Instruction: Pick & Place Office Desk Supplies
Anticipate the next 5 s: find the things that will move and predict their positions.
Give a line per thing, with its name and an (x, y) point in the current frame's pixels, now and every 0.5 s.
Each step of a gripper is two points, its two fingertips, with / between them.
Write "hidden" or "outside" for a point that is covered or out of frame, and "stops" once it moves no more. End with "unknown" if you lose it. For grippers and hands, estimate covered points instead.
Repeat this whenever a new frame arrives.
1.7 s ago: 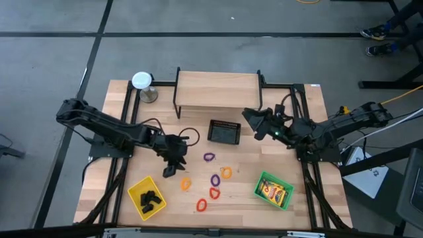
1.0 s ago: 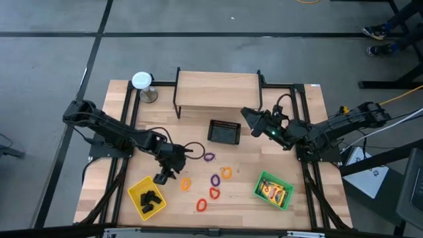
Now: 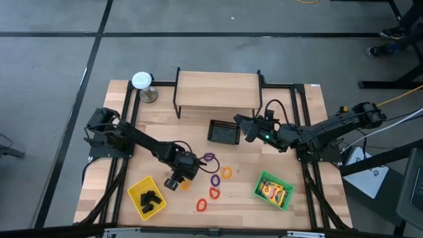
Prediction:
orange hair tie: (186, 184) (186, 184) (187, 182) (200, 169) (214, 149) (224, 136) (230, 134) stops
robot's left gripper: (188, 175)/(185, 180) (188, 177)/(186, 182) (189, 175)/(189, 176) (203, 163)/(203, 163) (216, 147)/(216, 147) (224, 128)/(224, 128) (232, 132)/(232, 132) (229, 127)/(229, 129) (231, 119)/(233, 126) (209, 138)/(209, 145) (206, 154)/(205, 161)
robot's right gripper: (234, 117)/(237, 115) (234, 117)/(237, 114) (234, 117)/(236, 115) (235, 116)/(237, 113) (274, 115)/(273, 107) (283, 116)/(283, 108) (284, 115)/(284, 106) (284, 115)/(284, 106) (284, 115)/(284, 107) (280, 116)/(280, 109) (276, 121)/(276, 114)

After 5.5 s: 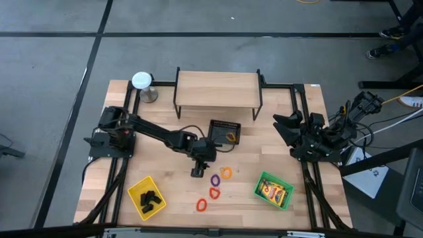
purple hair tie: hidden hidden hidden (211, 157) (218, 149) (223, 137) stops
robot's left gripper: (211, 158)/(210, 165) (210, 154)/(209, 161) (208, 156)/(207, 162) (206, 164)/(206, 164) (218, 156)/(218, 157) (223, 136)/(223, 136) (223, 136)/(223, 140) (218, 143)/(217, 148) (206, 161)/(207, 168) (209, 174)/(213, 181) (209, 178)/(213, 185)
robot's right gripper: (274, 124)/(274, 116) (274, 124)/(274, 116) (274, 124)/(274, 116) (274, 124)/(273, 116) (273, 124)/(273, 116) (273, 124)/(273, 116) (273, 124)/(273, 116) (273, 124)/(273, 116) (274, 126)/(273, 118) (273, 139)/(271, 131) (296, 180)/(284, 169)

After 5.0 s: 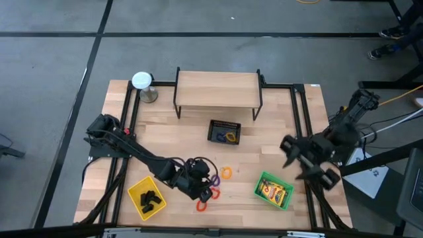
robot's left gripper: (209, 178)/(213, 185) (209, 175)/(214, 181) (208, 175)/(213, 181) (204, 192)/(208, 198) (202, 199)/(206, 206) (195, 198)/(199, 205) (195, 195)/(199, 202) (197, 198)/(202, 204) stops
robot's right gripper: (296, 180)/(284, 169) (321, 152)/(309, 142) (311, 162)/(300, 154) (305, 164)/(294, 155) stops

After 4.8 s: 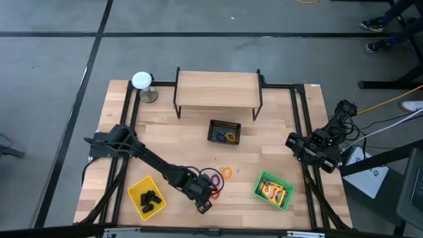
red hair tie: (202, 205) (202, 205) (202, 205) (206, 200) (222, 169) (230, 136) (228, 132) stops
robot's left gripper: (199, 200)/(203, 206) (190, 202)/(193, 207) (189, 208)/(189, 209) (200, 199)/(200, 200) (218, 167)/(218, 167) (226, 126)/(226, 126) (226, 129)/(226, 130) (226, 131)/(230, 134) (241, 143)/(244, 147) (225, 144)/(227, 149) (198, 145)/(198, 150)
robot's right gripper: (305, 163)/(294, 156) (296, 153)/(287, 146) (293, 149)/(285, 142) (293, 150)/(285, 142) (292, 150)/(285, 142) (292, 150)/(285, 142) (292, 150)/(285, 142) (299, 143)/(289, 138) (287, 126)/(282, 123) (279, 124)/(275, 122) (234, 131)/(240, 126)

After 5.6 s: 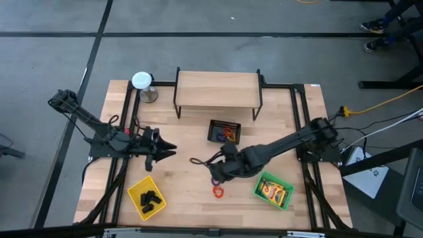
orange hair tie: hidden hidden hidden hidden hidden (225, 175) hidden hidden hidden (217, 136) (217, 136)
robot's right gripper: (220, 164)/(228, 160) (223, 170)/(231, 167) (229, 174)/(235, 171) (228, 172)/(235, 170) (232, 172)/(234, 171) (215, 161)/(215, 161) (220, 128)/(220, 128) (221, 134)/(223, 134) (214, 132)/(223, 131) (205, 159)/(212, 156) (210, 177)/(216, 173)

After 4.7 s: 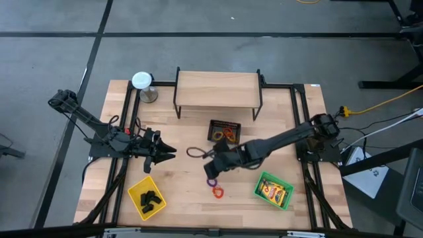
purple hair tie: (212, 181) hidden hidden hidden hidden hidden hidden hidden hidden (229, 137) (229, 137)
robot's left gripper: (176, 152)/(175, 157) (176, 152)/(175, 157) (176, 152)/(175, 157) (176, 152)/(175, 157) (176, 153)/(175, 157) (176, 153)/(175, 158) (178, 154)/(178, 159) (187, 157)/(186, 161) (190, 151)/(189, 155) (195, 154)/(195, 158) (212, 169)/(212, 174)
robot's right gripper: (208, 166)/(214, 163) (211, 178)/(217, 175) (214, 182)/(221, 179) (222, 180)/(223, 180) (215, 175)/(215, 175) (212, 152)/(212, 152) (233, 133)/(233, 133) (231, 132)/(231, 132) (227, 133)/(234, 132) (229, 110)/(236, 109) (244, 101)/(251, 99)

